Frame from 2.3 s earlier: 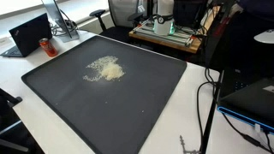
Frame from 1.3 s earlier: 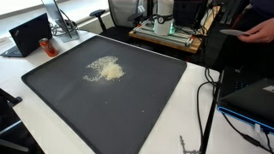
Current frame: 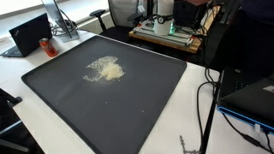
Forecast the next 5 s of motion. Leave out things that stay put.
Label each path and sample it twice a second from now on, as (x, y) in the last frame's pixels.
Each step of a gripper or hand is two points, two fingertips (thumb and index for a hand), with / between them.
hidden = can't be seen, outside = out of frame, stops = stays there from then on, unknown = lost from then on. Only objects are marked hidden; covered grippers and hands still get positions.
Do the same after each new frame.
white plastic scraper: hidden hidden hidden hidden (135, 3) (130, 6) (121, 32) (120, 48) (125, 51) (128, 53) (123, 52)
human hand: (188, 0)/(184, 0) (188, 0)/(184, 0) (194, 14)/(189, 18) outside outside outside outside outside outside outside outside
gripper: outside outside outside outside outside (133, 2)/(134, 2) (125, 36)/(126, 36) (123, 52)/(123, 52) (131, 53)/(132, 54) (134, 54)/(134, 54) (131, 54)/(131, 55)

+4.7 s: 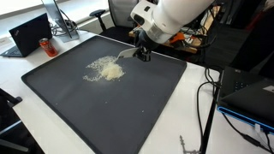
white plastic scraper: (128, 53) (119, 51) (98, 47) (88, 48) (90, 49) (90, 49) (86, 48) (83, 49) (83, 50) (90, 51) (94, 49)
gripper: (134, 55)/(134, 55) (127, 53)/(127, 54) (104, 49)/(105, 50) (94, 49)/(94, 50) (96, 50)/(96, 50) (96, 49)/(96, 49) (91, 49)/(92, 49) (88, 49)/(88, 49) (88, 51)/(88, 51) (95, 53)/(95, 53) (99, 51)/(99, 51)

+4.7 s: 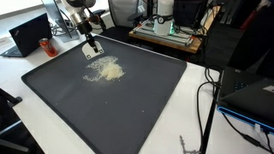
white plastic scraper: (93, 50) (95, 48) (96, 48) (96, 48) (97, 46) (97, 44) (98, 46) (97, 49) (95, 49) (93, 48) (91, 47)
gripper: (97, 52)/(97, 52) (100, 50)/(99, 50) (100, 51)/(100, 51) (101, 50)/(101, 50) (101, 48)/(101, 48) (102, 46)/(102, 46) (102, 48)/(102, 48) (102, 51)/(102, 51) (100, 52)/(100, 52) (97, 50)/(97, 50) (95, 49)/(95, 49)

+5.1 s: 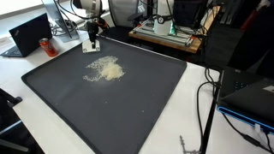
white plastic scraper: (91, 46) (89, 41) (87, 34) (89, 32) (94, 33) (98, 34) (112, 40) (120, 48) (119, 56) (115, 62) (113, 68)
human hand: outside outside outside outside outside outside outside outside outside (261, 1)/(259, 5) (258, 3)/(255, 9)
gripper: (95, 49)/(95, 49) (94, 44)/(94, 44) (91, 38)/(91, 38) (92, 36)/(93, 36) (98, 38)/(99, 38) (99, 38)/(100, 38) (112, 44)/(113, 44) (121, 50)/(121, 50) (119, 57)/(120, 57) (115, 63)/(116, 63) (114, 67)/(114, 67)

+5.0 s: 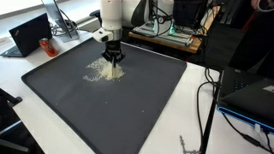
white plastic scraper: (113, 68) (113, 69) (114, 70) (115, 69) (118, 65) (126, 60) (130, 58) (127, 52) (123, 35) (127, 23) (130, 21)
gripper: (114, 67)/(114, 67) (114, 68)/(114, 68) (114, 69)/(114, 69) (115, 69)/(116, 69) (117, 65)/(118, 65) (124, 60)/(125, 60) (129, 58)/(129, 58) (125, 53)/(125, 53) (119, 39)/(120, 39) (122, 26)/(123, 26) (123, 26)/(124, 26)

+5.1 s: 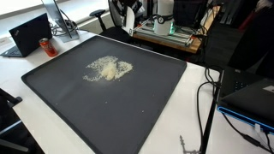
white plastic scraper: (130, 21) (134, 31) (138, 43) (139, 56) (141, 65) (142, 66) (143, 67) (146, 67) (147, 68) (134, 64) (117, 58)
gripper: (124, 26)/(125, 26) (133, 32)/(134, 33) (133, 43)/(133, 43) (136, 56)/(136, 56) (137, 63)/(137, 63) (138, 61)/(138, 61) (139, 61)/(140, 61) (141, 61)/(141, 61) (142, 61)/(143, 61) (134, 64)/(134, 64) (119, 59)/(120, 59)

